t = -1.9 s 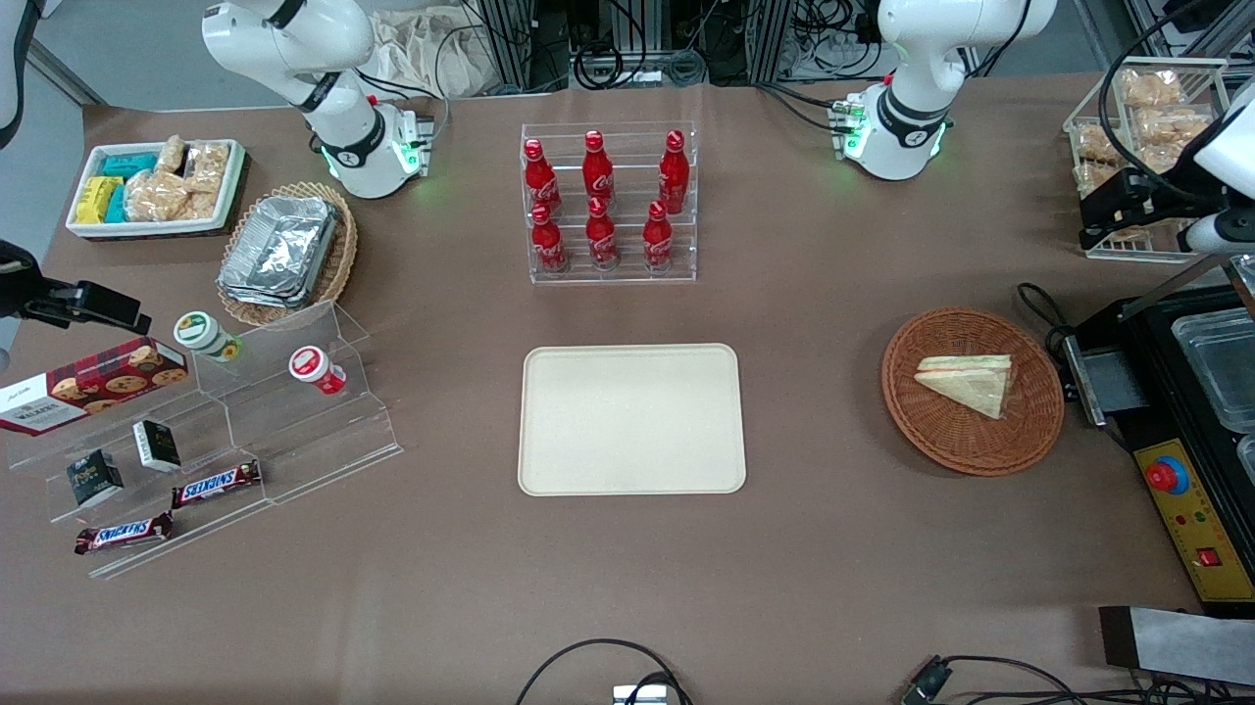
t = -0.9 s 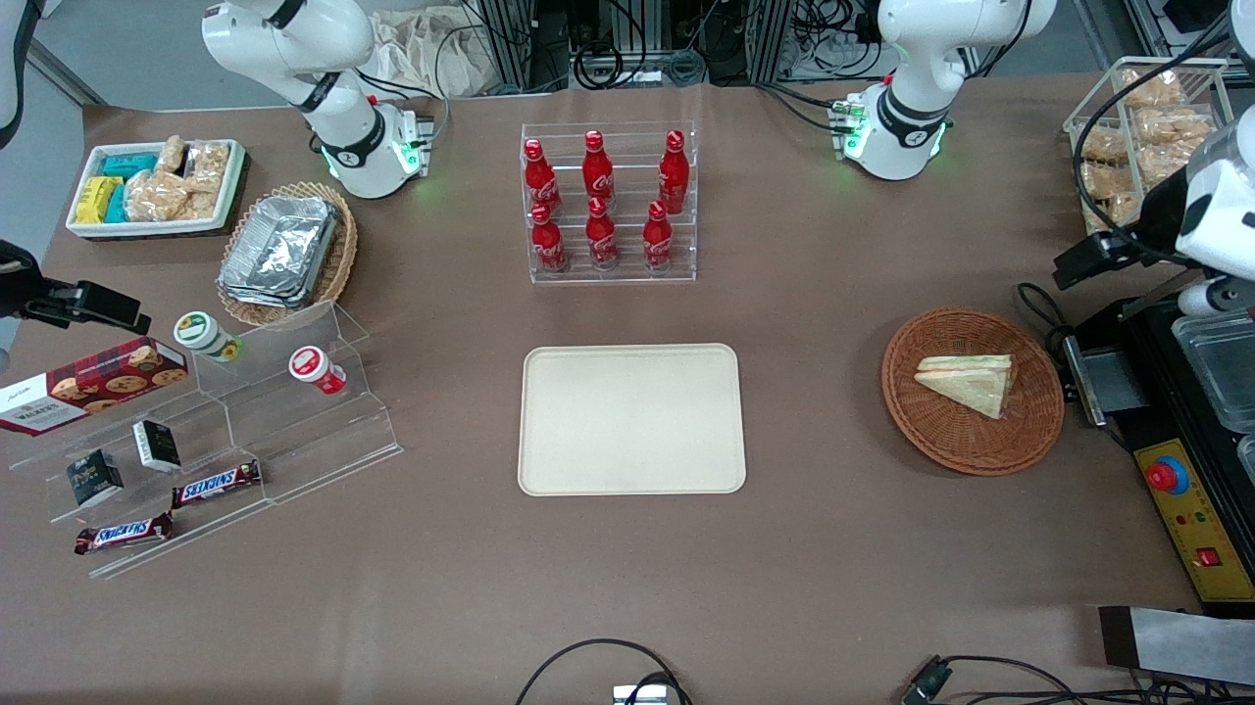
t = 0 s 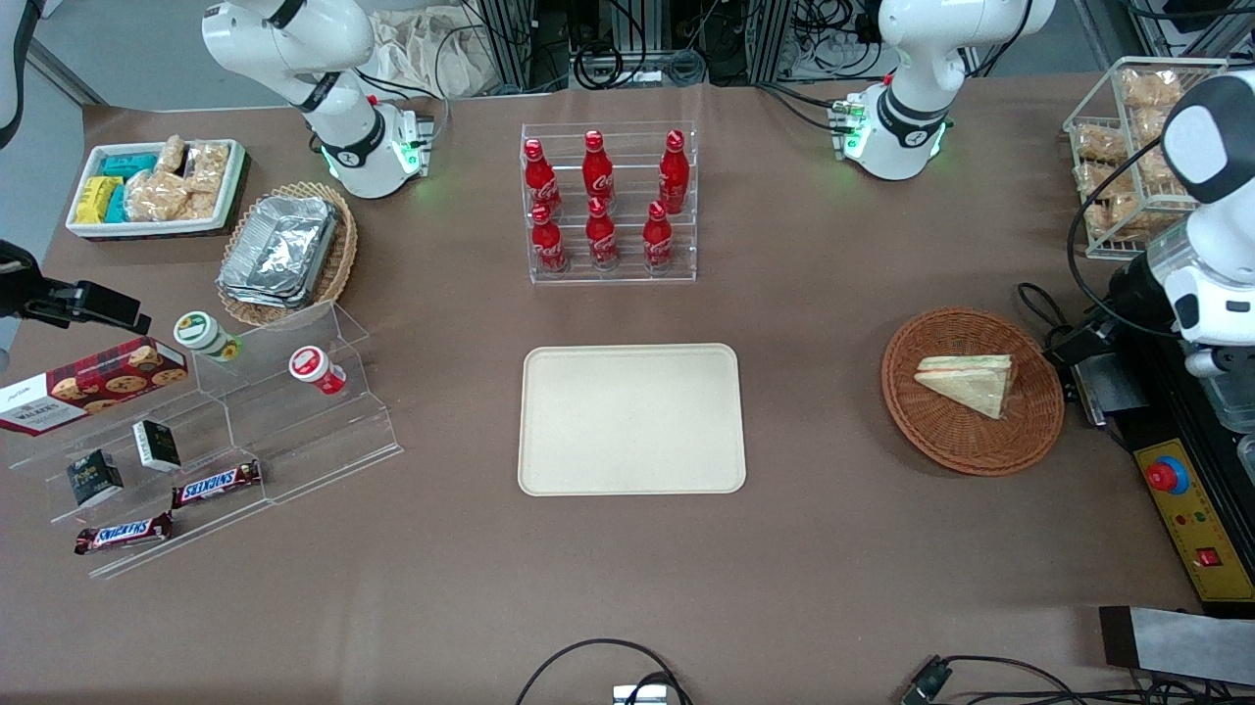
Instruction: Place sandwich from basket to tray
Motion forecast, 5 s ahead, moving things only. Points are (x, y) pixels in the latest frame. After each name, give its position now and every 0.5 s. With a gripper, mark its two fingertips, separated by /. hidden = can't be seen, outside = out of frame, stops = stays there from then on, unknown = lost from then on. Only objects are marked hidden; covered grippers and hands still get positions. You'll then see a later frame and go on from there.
wrapped triangular sandwich: (969, 382) (969, 382) (969, 382) (969, 382) (969, 382) (966, 382) (958, 384) (959, 365) (905, 353) (845, 361) (786, 376)
gripper: (1049, 359)/(1087, 319) (1038, 365)/(1065, 323) (1010, 376)/(1030, 335) (1000, 391)/(1018, 351) (986, 395)/(1005, 356) (977, 389)/(988, 368) (976, 384)/(981, 376) (980, 361)/(986, 356) (913, 344)/(921, 342) (831, 332)/(840, 331) (768, 348)/(777, 349)

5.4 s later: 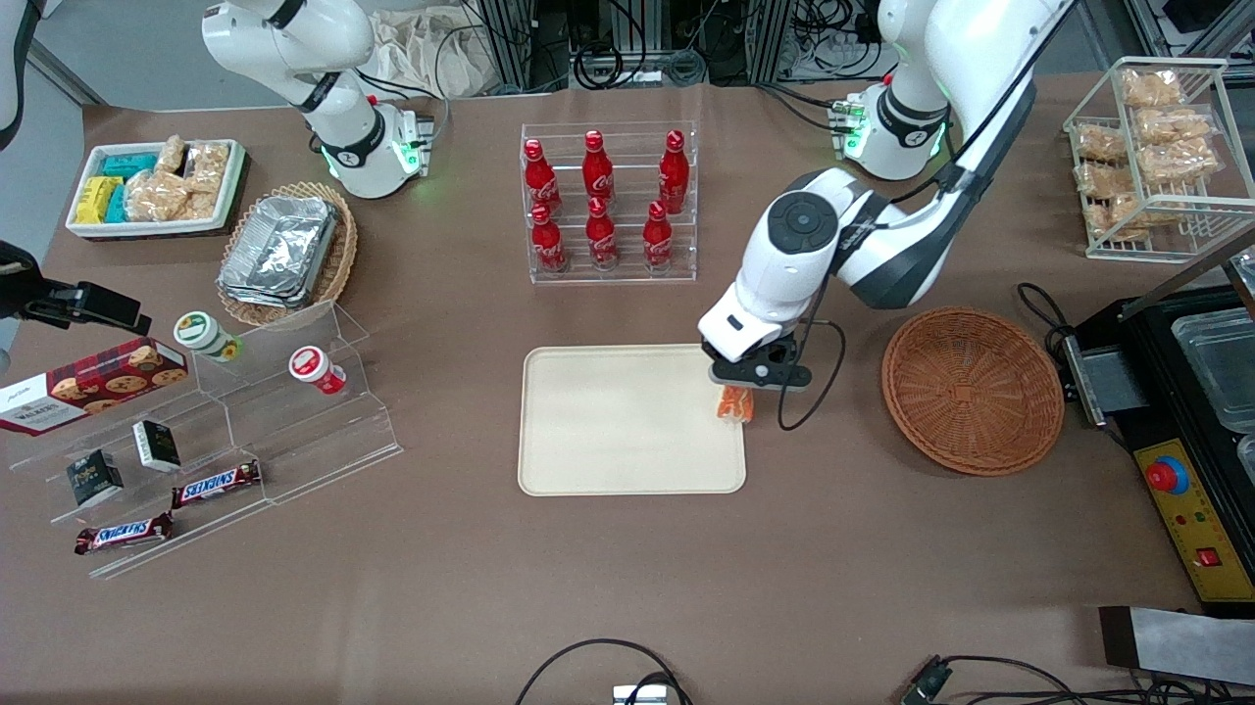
wrapped triangular sandwich: (735, 388) (710, 396) (704, 398) stops
gripper: (732, 372)/(742, 373) (703, 384)/(712, 384) (704, 388)/(713, 389) (693, 391)/(701, 392) (687, 395)/(699, 396) (674, 396)/(723, 400) (699, 413)/(756, 412) (755, 432)/(817, 422) (824, 450)/(888, 429) (857, 440)/(922, 418) (941, 406)/(1014, 388)

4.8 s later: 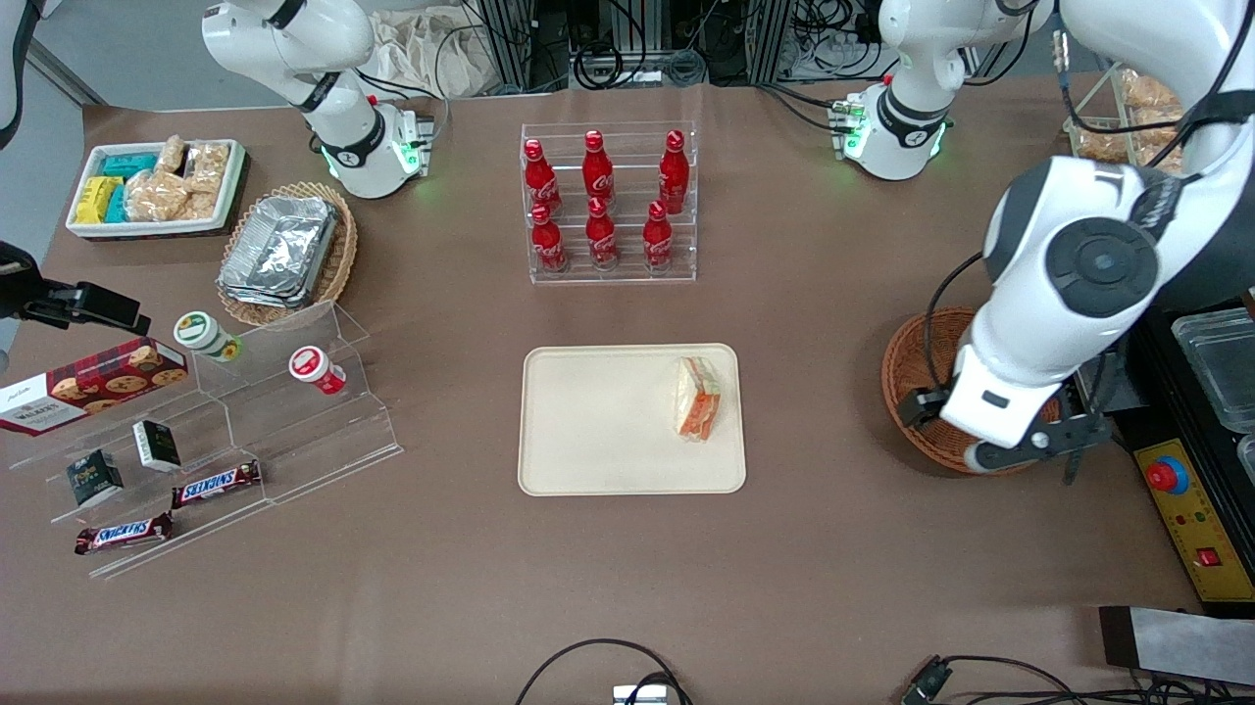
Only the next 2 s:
gripper: (923, 420)/(994, 401) (981, 372)/(1059, 358) (1043, 327)/(1124, 313) (1064, 281)/(1151, 269) (1088, 259)/(1175, 246)

